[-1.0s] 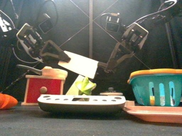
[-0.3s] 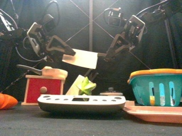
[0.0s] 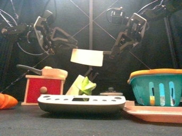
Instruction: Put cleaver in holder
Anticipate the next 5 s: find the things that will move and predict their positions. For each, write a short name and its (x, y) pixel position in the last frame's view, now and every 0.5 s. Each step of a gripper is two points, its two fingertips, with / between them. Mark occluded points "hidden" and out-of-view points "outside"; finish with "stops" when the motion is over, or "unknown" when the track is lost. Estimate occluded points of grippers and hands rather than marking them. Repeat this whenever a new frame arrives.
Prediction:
toy cleaver with dark handle: (89, 57) (92, 58) (95, 61) (96, 67) (97, 71) (97, 71) (96, 72) (95, 72) (94, 73) (93, 73) (92, 73)
left gripper: (77, 42)/(77, 47) (66, 33)/(66, 38) (59, 29)/(59, 35) (56, 30)/(57, 36) (56, 31)/(57, 36) (56, 32)/(57, 37) (56, 32)/(57, 38) (56, 33)/(57, 39) (56, 34)/(56, 39) stops
right gripper: (110, 57)/(112, 55) (109, 54)/(111, 53) (109, 55)/(110, 53) (109, 59)/(110, 57) (109, 63)/(111, 61) (109, 63)/(110, 61) (108, 63)/(110, 61) (106, 63)/(108, 62) (104, 63)/(107, 62) (103, 63)/(105, 62) (102, 63)/(104, 62)

